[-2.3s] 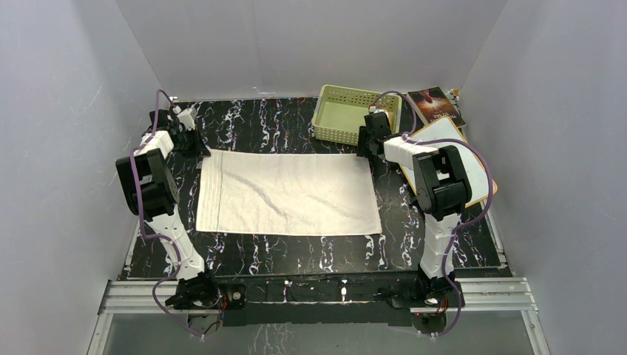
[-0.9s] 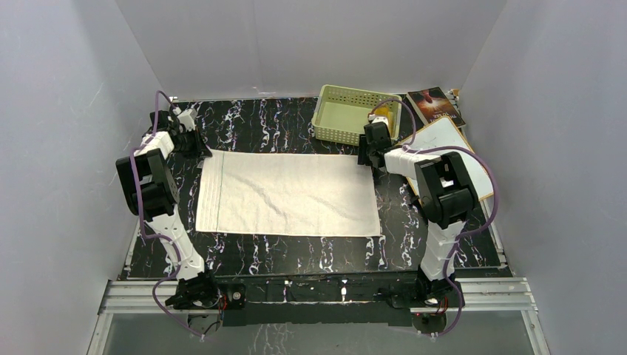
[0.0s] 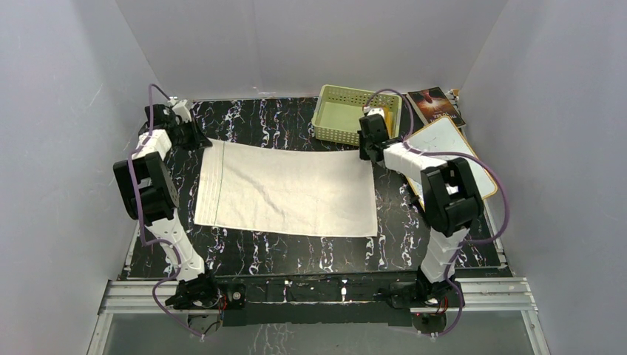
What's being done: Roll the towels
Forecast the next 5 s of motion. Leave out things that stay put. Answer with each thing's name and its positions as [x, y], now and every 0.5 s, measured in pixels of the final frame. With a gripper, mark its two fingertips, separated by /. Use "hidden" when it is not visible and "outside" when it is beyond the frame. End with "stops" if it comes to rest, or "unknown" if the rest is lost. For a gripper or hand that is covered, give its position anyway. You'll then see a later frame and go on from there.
white towel: [286, 190] [295, 171] [296, 167] [300, 169] [302, 177] [303, 184] [305, 188] [305, 188] [305, 188] [302, 188] [289, 187]
robot's left gripper: [210, 144]/[211, 144] [214, 129]/[215, 129] [214, 128]/[215, 128] [217, 135]/[217, 135] [218, 154]/[218, 154] [214, 167]/[215, 167] [214, 180]/[218, 179] [201, 175]/[219, 172] [211, 188]/[223, 181] [213, 200]/[225, 193] [222, 194]/[228, 190]
robot's right gripper: [367, 153]/[369, 153] [379, 132]/[380, 132] [377, 126]/[379, 126] [380, 120]/[382, 120] [383, 154]/[385, 154] [388, 171]/[390, 171] [391, 182]/[393, 182] [389, 172]/[412, 178] [374, 175]/[393, 178] [369, 179]/[388, 182] [369, 181]/[388, 184]

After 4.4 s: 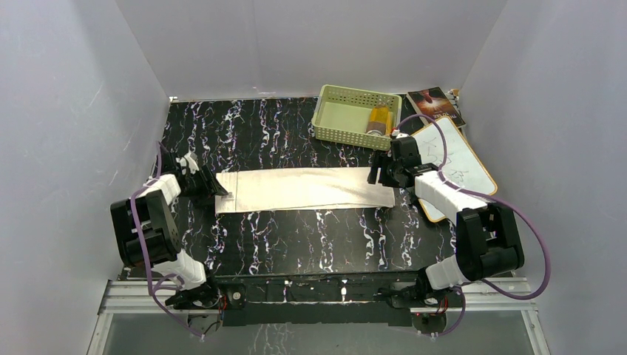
white towel: [305, 188] [291, 187] [278, 186] [268, 185] [282, 185] [291, 185] [293, 184] [299, 184] [306, 183] stops
robot's left gripper: [215, 201]/[226, 193] [218, 194]/[226, 189] [226, 195]/[227, 195] [183, 173]/[184, 173] [251, 170]/[252, 170] [300, 176]/[301, 176] [311, 174]/[312, 174] [318, 170]/[319, 169] [321, 162]/[323, 161] [333, 161]/[334, 160] [335, 171]/[336, 171]

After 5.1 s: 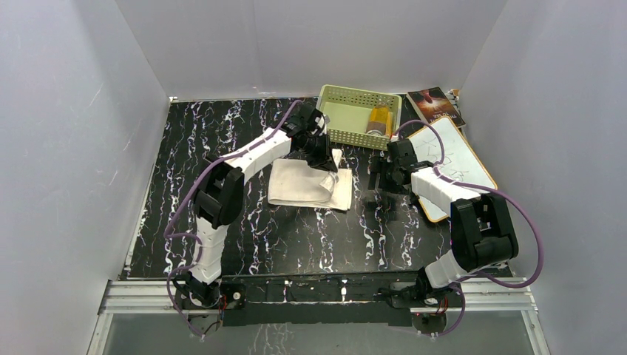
white towel: [311, 183] [307, 179] [280, 180] [283, 181] [290, 182] [300, 182] [303, 182] stops
robot's left gripper: [336, 171]/[337, 171] [293, 150]/[294, 150] [224, 154]/[225, 153] [211, 161]/[212, 161] [284, 166]/[286, 165] [314, 166]/[316, 166] [327, 167]/[329, 167] [330, 170]/[333, 169] [322, 170]/[335, 167] [283, 166]/[283, 166] [281, 195]/[282, 194]
robot's right gripper: [370, 187]/[392, 190] [370, 187]/[392, 191] [369, 183]/[390, 187] [368, 183]/[390, 187] [368, 184]/[389, 187] [368, 186]/[390, 189] [368, 186]/[390, 190] [368, 188]/[390, 191] [365, 181]/[388, 184] [336, 173]/[337, 173] [325, 185]/[326, 185]

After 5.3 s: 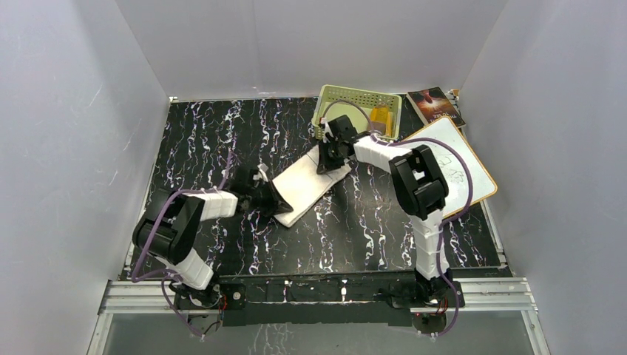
robot's left gripper: [291, 209]/[292, 209] [318, 202]/[318, 202] [292, 174]/[293, 174] [289, 204]/[290, 203] [289, 204]/[290, 203] [252, 177]/[256, 173] [252, 188]/[256, 184] [258, 185]/[258, 184] [290, 193]/[290, 193] [296, 202]/[296, 201] [292, 214]/[292, 214]
robot's right gripper: [319, 171]/[320, 171] [309, 160]/[315, 159] [309, 165]/[311, 164] [308, 205]/[309, 204] [304, 203]/[313, 196] [293, 218]/[299, 202] [296, 223]/[298, 211] [295, 222]/[297, 213] [298, 188]/[299, 187] [293, 207]/[294, 206] [301, 214]/[302, 214]

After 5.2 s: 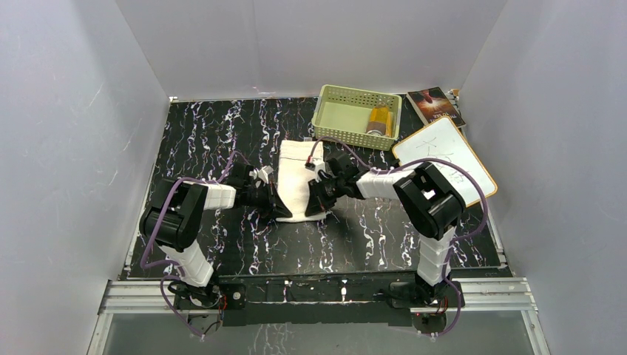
robot's left gripper: [291, 215]/[291, 215] [289, 216]/[290, 215] [275, 187]/[281, 184] [260, 194]/[264, 190] [259, 195]/[263, 191] [258, 194]/[261, 191] [264, 194]/[267, 192] [277, 195]/[280, 192] [283, 200]/[285, 198] stops
robot's right gripper: [306, 213]/[307, 213] [324, 211]/[326, 210] [300, 215]/[304, 198] [305, 229]/[305, 212] [298, 220]/[298, 214] [303, 220]/[304, 218] [288, 208]/[289, 207] [292, 203]/[293, 203] [293, 200]/[293, 200] [291, 198]/[295, 198] [303, 162]/[305, 161]

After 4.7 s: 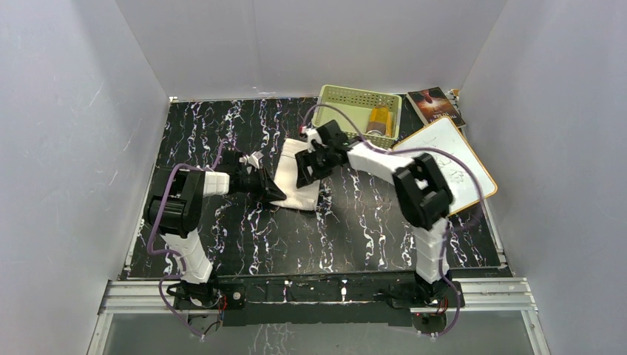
robot's right gripper: [298, 185]/[311, 179] [293, 187]/[294, 186] [290, 202]/[290, 202] [308, 206]/[309, 205] [317, 196]/[321, 192] [302, 229]/[305, 220] [304, 234]/[307, 225] [296, 157]/[317, 140] [283, 205]/[291, 177] [290, 212]/[291, 192] [295, 207]/[297, 193]

